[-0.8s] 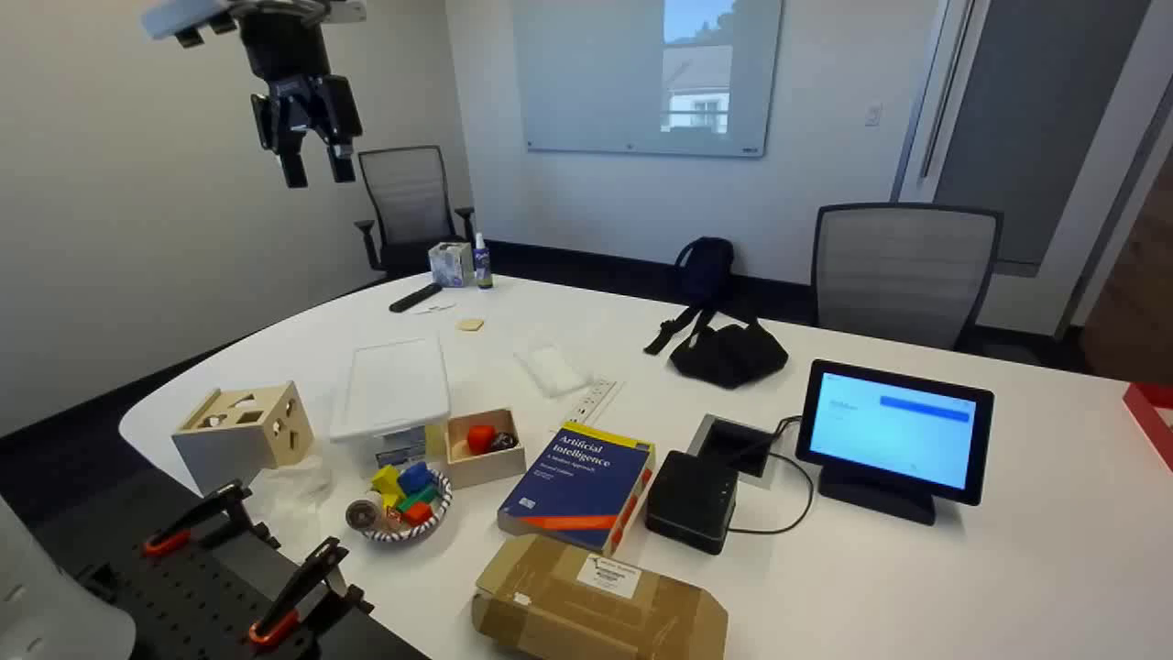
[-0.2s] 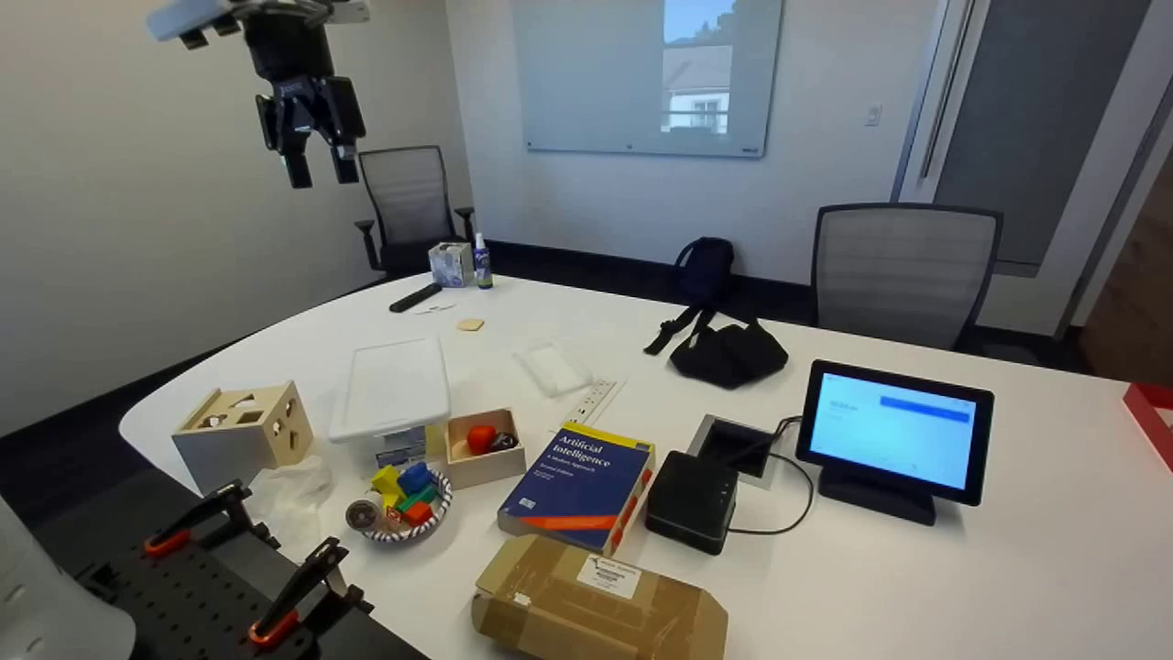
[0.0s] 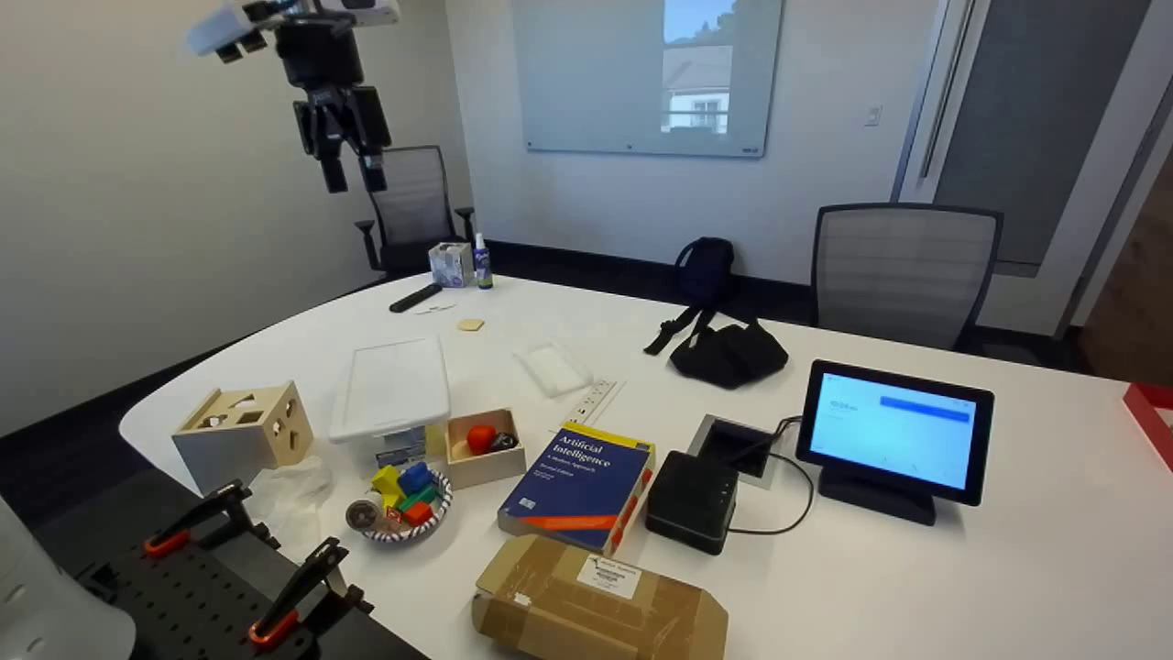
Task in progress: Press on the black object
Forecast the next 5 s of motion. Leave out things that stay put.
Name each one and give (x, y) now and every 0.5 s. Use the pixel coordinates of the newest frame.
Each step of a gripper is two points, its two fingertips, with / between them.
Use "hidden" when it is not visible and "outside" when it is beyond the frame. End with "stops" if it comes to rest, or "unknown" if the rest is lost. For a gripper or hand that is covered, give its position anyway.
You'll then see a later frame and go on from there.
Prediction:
gripper: (377, 190)/(339, 190) (503, 267)/(478, 246) (579, 332)/(571, 293) (639, 364)/(639, 324) (675, 400)/(678, 358) (689, 435)/(694, 395) (696, 463)/(699, 437) (699, 459)/(699, 457) (691, 475)/(691, 475) stops

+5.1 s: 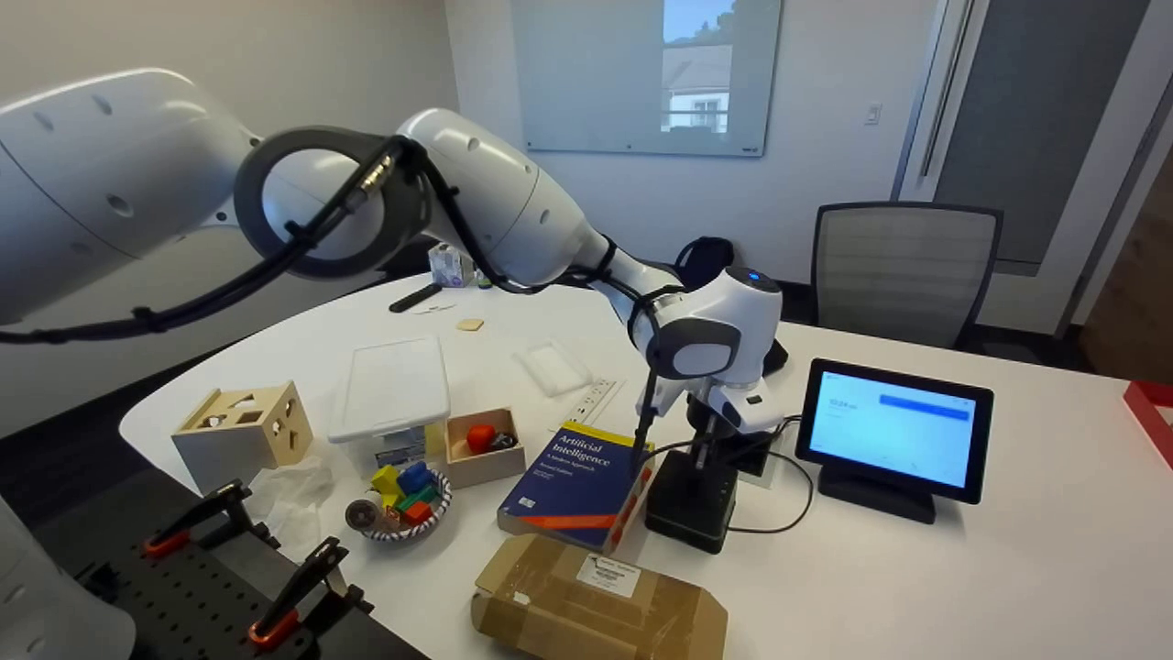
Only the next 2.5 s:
gripper: (695, 483)/(695, 482) (695, 483)/(695, 483) (695, 482)/(695, 482) (677, 451)/(677, 450) (642, 394)/(643, 386) (587, 367)/(586, 345)

